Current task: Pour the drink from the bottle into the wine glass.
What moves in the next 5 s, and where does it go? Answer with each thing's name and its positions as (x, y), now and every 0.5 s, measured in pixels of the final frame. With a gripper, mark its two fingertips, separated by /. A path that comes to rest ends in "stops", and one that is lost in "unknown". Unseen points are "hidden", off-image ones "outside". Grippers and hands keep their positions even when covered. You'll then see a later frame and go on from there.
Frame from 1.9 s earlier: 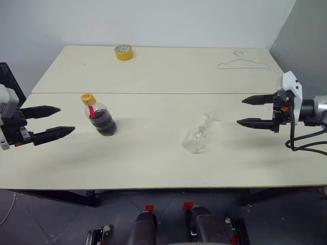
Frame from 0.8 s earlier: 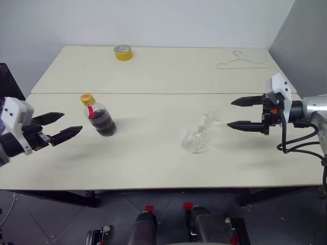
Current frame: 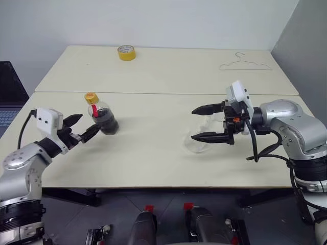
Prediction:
plastic bottle of dark drink: (103, 116) (103, 116) (104, 117) (106, 117) (137, 119) (149, 119) (156, 119) (156, 118) (159, 120) (162, 124) (165, 128)
yellow bottle cap: (91, 98) (91, 98) (92, 98) (98, 100) (130, 103) (145, 103) (153, 102) (154, 100) (157, 102) (160, 106) (164, 109)
left gripper: (83, 115)/(101, 125) (95, 112)/(113, 120) (102, 110)/(120, 117) (104, 111)/(121, 117) (136, 115)/(153, 121) (146, 114)/(162, 120) (152, 114)/(166, 119) (152, 114)/(167, 119) (155, 115)/(170, 121) (159, 118)/(174, 125) (163, 121)/(178, 129)
right gripper: (192, 112)/(191, 137) (189, 112)/(188, 137) (185, 114)/(184, 138) (182, 115)/(181, 139) (167, 87)/(156, 109) (165, 89)/(150, 106) (162, 92)/(149, 103) (157, 94)/(149, 101) (158, 95)/(152, 104) (161, 97)/(157, 113) (165, 100)/(162, 121)

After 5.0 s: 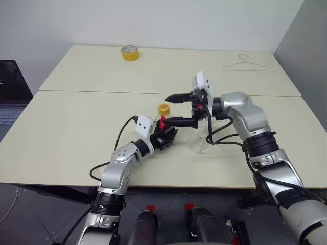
plastic bottle of dark drink: (165, 128) (164, 124) (163, 119) (162, 116) (162, 116) (163, 119) (165, 124) (167, 129) (171, 132) (171, 130) (169, 122)
yellow bottle cap: (164, 109) (164, 106) (163, 101) (162, 99) (163, 98) (163, 101) (164, 107) (167, 111) (170, 114) (172, 112) (171, 105)
left gripper: (163, 121)/(178, 129) (161, 118)/(176, 125) (158, 115)/(173, 120) (156, 113)/(171, 117) (156, 113)/(171, 117) (159, 115)/(174, 120) (164, 119)/(178, 126) (168, 123)/(181, 132) (172, 127)/(183, 137) (171, 125)/(184, 134) (167, 119)/(181, 126)
right gripper: (165, 100)/(162, 121) (165, 90)/(156, 108) (166, 89)/(151, 100) (167, 89)/(149, 97) (164, 92)/(153, 97) (161, 96)/(155, 102) (159, 102)/(157, 110) (161, 105)/(161, 116) (165, 105)/(167, 121) (170, 101)/(167, 120) (169, 92)/(158, 107)

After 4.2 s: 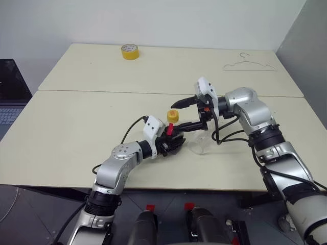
plastic bottle of dark drink: (172, 134) (170, 127) (169, 119) (168, 116) stops
yellow bottle cap: (173, 116) (172, 109) (171, 103) (170, 100) stops
left gripper: (174, 128)/(185, 139) (169, 122)/(183, 131) (165, 116)/(180, 122) (163, 114)/(179, 119) stops
right gripper: (171, 107)/(173, 128) (170, 97)/(164, 115) (169, 88)/(155, 101) (170, 86)/(152, 97) (175, 86)/(156, 96) (176, 90)/(159, 100) (178, 95)/(163, 109) (168, 88)/(152, 101) (169, 88)/(151, 98) (172, 86)/(153, 95) (175, 86)/(157, 97)

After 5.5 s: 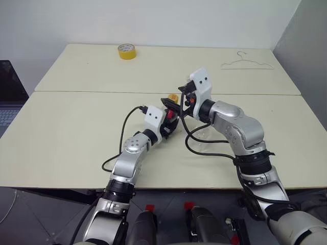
plastic bottle of dark drink: (170, 116) (170, 115) (170, 115) (170, 114) (171, 114) (171, 114) (171, 114) (171, 114) (171, 115) (159, 112) (125, 107)
yellow bottle cap: (173, 99) (173, 99) (173, 98) (175, 97) (175, 97) (176, 96) (178, 96) (180, 94) (183, 85) (209, 84) (240, 96)
left gripper: (163, 113)/(179, 118) (163, 113)/(179, 118) (163, 113)/(179, 118) (163, 113)/(179, 118) (163, 113)/(179, 118) (164, 113)/(180, 118) (164, 113)/(180, 118) (165, 113)/(181, 118) (164, 113)/(180, 118) (152, 111)/(168, 115) (119, 107)/(136, 108)
right gripper: (178, 88)/(161, 99) (179, 91)/(163, 103) (176, 89)/(159, 99) (179, 88)/(161, 94) (182, 90)/(165, 96) (181, 91)/(168, 96) (181, 91)/(171, 96) (183, 89)/(172, 94) (186, 82)/(176, 85) (213, 81)/(202, 84) (243, 93)/(233, 95)

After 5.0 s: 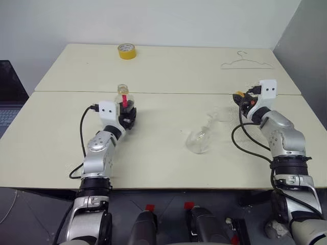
plastic bottle of dark drink: (125, 107) (101, 107) (95, 109) (92, 110) (88, 112) (88, 113) (88, 113) (89, 113) (86, 113) (89, 112) (89, 112)
yellow bottle cap: (240, 96) (256, 114) (256, 118) stops
left gripper: (119, 107)/(136, 108) (96, 107)/(113, 107) (90, 108)/(107, 109) (86, 111)/(106, 111) (79, 116)/(107, 117) (76, 118)/(104, 121) (67, 119)/(94, 126) (96, 135)/(111, 149) (138, 126)/(151, 146) (155, 129)/(165, 150) (158, 129)/(169, 149)
right gripper: (243, 93)/(233, 95) (259, 112)/(249, 113) (261, 116)/(248, 117) (266, 115)/(245, 115) (267, 111)/(243, 111) (266, 106)/(243, 107) (267, 97)/(246, 105) (241, 94)/(237, 118) (212, 110)/(219, 131) (204, 111)/(211, 130) (207, 114)/(214, 127)

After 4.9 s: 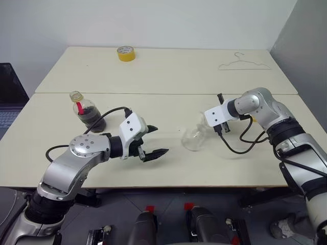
clear wine glass: (200, 131) (202, 133) (202, 134) (201, 133) (189, 111) (180, 101) (177, 109) (176, 114) stops
left gripper: (158, 129)/(169, 150) (158, 128)/(169, 149) (156, 128)/(167, 149) (155, 128)/(166, 148) (149, 128)/(161, 147) (146, 129)/(158, 148) (145, 130)/(157, 149) (145, 130)/(157, 149) (136, 129)/(149, 147) (91, 128)/(109, 142) (59, 121)/(83, 129)
right gripper: (206, 113)/(214, 128) (210, 117)/(214, 127) (201, 116)/(209, 130) (200, 121)/(207, 131) (190, 113)/(189, 117) (178, 110)/(173, 112) (175, 116)/(170, 117) (177, 122)/(167, 125) (188, 121)/(172, 131) (221, 113)/(213, 131) (207, 99)/(207, 126)

